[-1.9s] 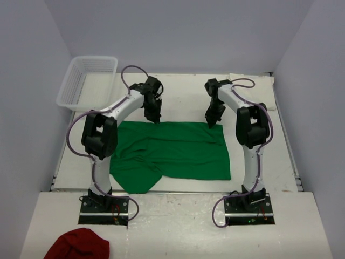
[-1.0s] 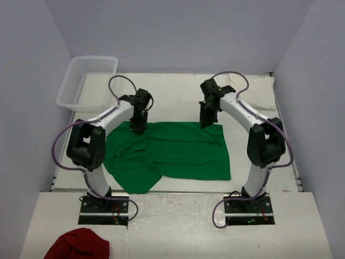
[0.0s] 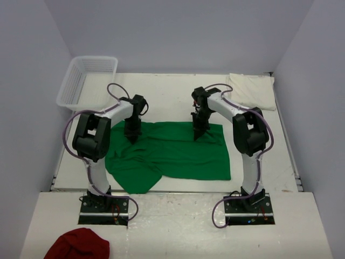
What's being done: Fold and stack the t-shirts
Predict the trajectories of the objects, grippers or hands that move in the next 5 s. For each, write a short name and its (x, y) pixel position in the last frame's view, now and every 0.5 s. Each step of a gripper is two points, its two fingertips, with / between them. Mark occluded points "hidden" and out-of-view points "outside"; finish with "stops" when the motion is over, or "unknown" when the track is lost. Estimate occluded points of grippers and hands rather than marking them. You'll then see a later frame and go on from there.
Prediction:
green t-shirt: (164, 153) (164, 153) (164, 153) (164, 150) (165, 145) (167, 141) (164, 139) stops
robot's left gripper: (133, 143)/(133, 143) (136, 142)/(136, 142) (137, 142)/(137, 142) (138, 141)/(138, 141) (141, 128)/(141, 128) (142, 124)/(142, 124) (138, 123)/(144, 122) (126, 109)/(142, 108) (124, 153)/(139, 149) (116, 177)/(126, 175) (118, 179)/(126, 178)
robot's right gripper: (195, 140)/(195, 140) (194, 135)/(194, 135) (191, 131)/(191, 131) (189, 130)/(189, 130) (194, 121)/(194, 121) (200, 113)/(201, 113) (200, 99)/(202, 100) (200, 75)/(211, 77) (208, 129)/(220, 133) (207, 132)/(219, 136) (208, 136)/(220, 139)

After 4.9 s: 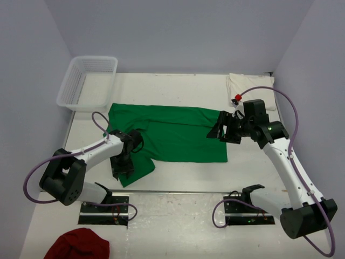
robot's left gripper: (118, 179)/(126, 178) (119, 181)/(126, 180) (120, 182)/(124, 182) (122, 182)/(131, 183) (131, 183)/(138, 182) (136, 182)/(136, 182) (137, 174)/(137, 174) (137, 168)/(137, 168) (138, 163)/(138, 163) (140, 160)/(140, 160) (141, 158)/(141, 158)
robot's right gripper: (208, 136)/(219, 139) (208, 137)/(220, 140) (208, 136)/(220, 140) (210, 132)/(222, 136) (210, 131)/(222, 135) (210, 132)/(222, 136) (214, 155)/(225, 161) (218, 157)/(225, 162) (224, 155)/(229, 160) (226, 161)/(229, 165) (225, 157)/(228, 161)

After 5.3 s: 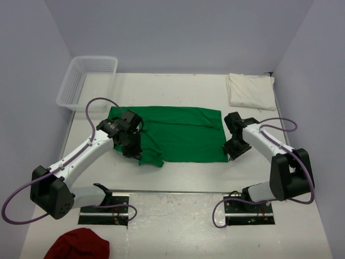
green t-shirt: (164, 134) (165, 134) (165, 134) (165, 134) (165, 133) (165, 132) (164, 130) (164, 128) stops
robot's left gripper: (141, 158)/(141, 158) (141, 159)/(141, 159) (143, 153)/(143, 153) (142, 152)/(142, 152) (142, 148)/(142, 148) (135, 149)/(135, 149) (126, 141)/(126, 141) (120, 125)/(120, 125) (122, 116)/(122, 116) (122, 112)/(122, 112) (121, 110)/(121, 110)
robot's right gripper: (226, 155)/(230, 160) (223, 157)/(227, 162) (221, 159)/(224, 162) (221, 160)/(221, 160) (221, 153)/(221, 153) (224, 149)/(224, 149) (226, 134)/(226, 134) (224, 133)/(224, 133) (221, 131)/(221, 131) (223, 130)/(223, 130) (222, 126)/(222, 126)

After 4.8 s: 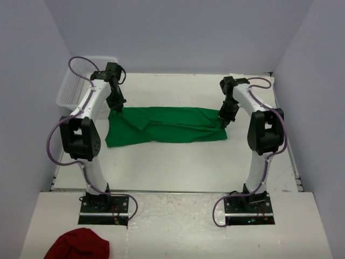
robot's left gripper: (120, 111)/(120, 111) (121, 110)/(121, 110) (119, 109)/(124, 107) (122, 107)/(123, 107) (142, 129)/(150, 126) (139, 123)/(147, 121) (135, 125)/(144, 123) (137, 129)/(144, 128) (140, 128)/(140, 128) (142, 114)/(142, 114) (145, 113)/(147, 113)
robot's right gripper: (223, 129)/(223, 129) (221, 124)/(221, 124) (214, 120)/(226, 124) (217, 124)/(227, 127) (213, 124)/(224, 127) (212, 125)/(223, 129) (211, 124)/(222, 128) (211, 123)/(221, 127) (211, 123)/(222, 127) (211, 123)/(221, 127) (211, 126)/(222, 130)

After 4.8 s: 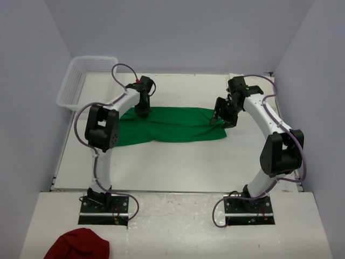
robot's left gripper: (143, 117)/(145, 117) (146, 110)/(149, 110) (140, 103)/(152, 103) (132, 94)/(146, 95) (132, 103)/(147, 104) (126, 96)/(136, 95) (131, 102)/(140, 101) (132, 102)/(140, 101) (133, 104)/(140, 104) (134, 105)/(137, 104) (133, 106)/(137, 106)

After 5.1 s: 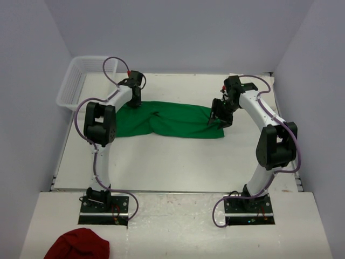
green t-shirt: (164, 120) (164, 120) (164, 120) (164, 120) (164, 120) (164, 120) (164, 120) (164, 120) (165, 121) (165, 126) (165, 131)
robot's left gripper: (133, 106)/(137, 106) (134, 106)/(134, 106) (129, 104)/(129, 104) (127, 101)/(129, 101) (119, 104)/(123, 103) (139, 106)/(139, 106) (141, 112)/(141, 112) (138, 116)/(138, 116) (138, 116)/(138, 116) (136, 113)/(136, 113) (140, 111)/(140, 111)
robot's right gripper: (208, 125)/(217, 129) (208, 126)/(217, 129) (208, 127)/(217, 130) (208, 127)/(217, 131) (209, 125)/(217, 128) (210, 119)/(210, 119) (204, 116)/(204, 116) (200, 116)/(200, 116) (199, 124)/(199, 124) (197, 137)/(197, 137) (191, 148)/(191, 148)

